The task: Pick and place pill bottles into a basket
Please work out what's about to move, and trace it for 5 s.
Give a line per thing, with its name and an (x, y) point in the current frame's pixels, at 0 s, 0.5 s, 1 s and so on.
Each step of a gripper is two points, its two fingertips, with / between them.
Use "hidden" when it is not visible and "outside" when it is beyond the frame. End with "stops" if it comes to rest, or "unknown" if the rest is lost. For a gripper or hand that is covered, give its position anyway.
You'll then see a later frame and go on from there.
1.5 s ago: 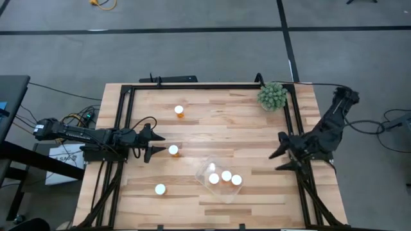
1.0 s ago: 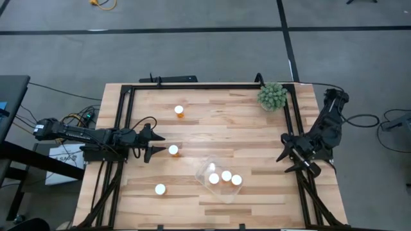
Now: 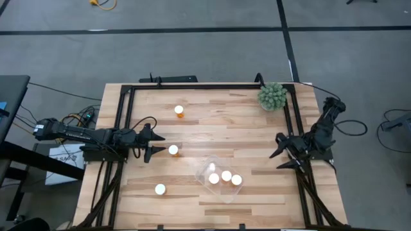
robot's left gripper: (165, 140)/(166, 148) (165, 140)/(166, 148) (165, 140)/(166, 148) (165, 140)/(166, 148) (165, 140)/(166, 148) (165, 140)/(166, 148) (165, 140)/(166, 148) (165, 140)/(166, 148) (166, 141)/(167, 148) (162, 152)/(159, 161) (154, 167)/(149, 176)
robot's right gripper: (277, 167)/(270, 158) (269, 156)/(265, 146) (266, 145)/(263, 135) (257, 141)/(256, 132) (255, 142)/(254, 134) (254, 138)/(254, 131) stops

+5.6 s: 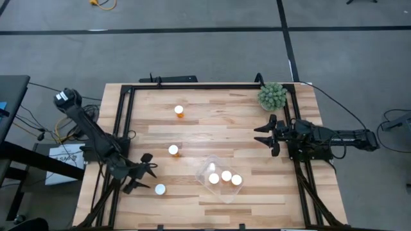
orange pill bottle with white cap: (161, 190) (162, 190) (162, 192) (167, 188) (175, 181) (195, 166) (207, 164) (209, 163) (212, 162) (215, 161) (215, 161)
robot's left gripper: (157, 178)/(151, 187) (162, 183)/(158, 192) (167, 188)/(162, 197) (170, 186)/(167, 195) (179, 179)/(177, 187) (198, 160)/(197, 168) (213, 162)/(212, 170) (214, 156)/(213, 165) (216, 158)/(215, 167) stops

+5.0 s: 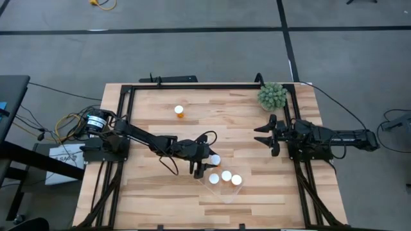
orange pill bottle with white cap: (215, 161) (215, 163) (211, 166) stops
robot's left gripper: (218, 156)/(218, 166) (217, 158)/(217, 167) (214, 158)/(214, 168) (216, 153)/(216, 166) (215, 151)/(215, 165) (200, 146)/(200, 160) (188, 143)/(189, 157) (176, 141)/(178, 155) (173, 144)/(176, 157) (172, 144)/(175, 156) (175, 145)/(178, 158)

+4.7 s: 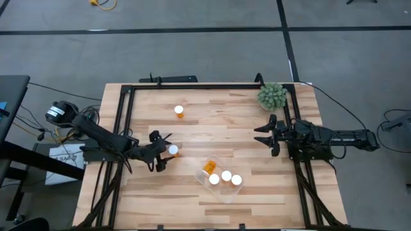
orange pill bottle with white cap: (174, 151) (174, 151) (175, 151) (182, 155) (195, 164) (211, 180) (218, 187) (219, 186) (221, 188) (225, 190) (226, 190)
robot's left gripper: (172, 144)/(175, 156) (177, 146)/(180, 158) (178, 148)/(180, 155) (188, 147)/(189, 154) (204, 159)/(203, 167) (219, 181)/(217, 189) (226, 186)/(225, 195) (225, 182)/(223, 191) (226, 185)/(222, 195) (228, 182)/(225, 193) (226, 166)/(225, 177)

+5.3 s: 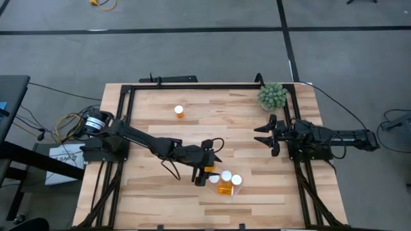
orange pill bottle with white cap: (179, 112) (179, 112) (179, 112) (179, 112) (179, 112) (179, 112) (179, 112) (180, 111) (181, 111) (184, 113) (188, 116)
robot's left gripper: (222, 161)/(220, 173) (206, 146)/(207, 158) (189, 137)/(192, 147) (175, 126)/(181, 135) (170, 123)/(178, 129) (175, 122)/(183, 127) (174, 117)/(181, 121) (178, 112)/(186, 116) (182, 106)/(190, 110) (186, 107)/(191, 110) (192, 107)/(197, 111)

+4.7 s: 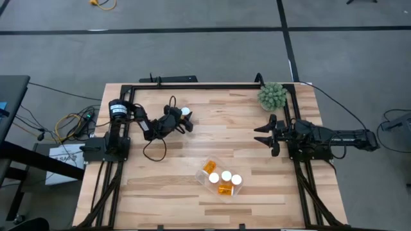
orange pill bottle with white cap: (185, 114) (191, 117) (193, 135) (192, 155) (203, 168) (213, 178) (213, 178) (213, 175) (220, 183) (222, 184) (224, 185)
robot's left gripper: (188, 109)/(192, 112) (195, 111)/(199, 116) (200, 130)/(202, 136) (200, 151)/(200, 158) (211, 165)/(210, 172) (220, 177)/(219, 184) (220, 175)/(219, 183) (221, 172)/(220, 179) (224, 181)/(223, 188) (227, 180)/(226, 187) (230, 186)/(230, 193)

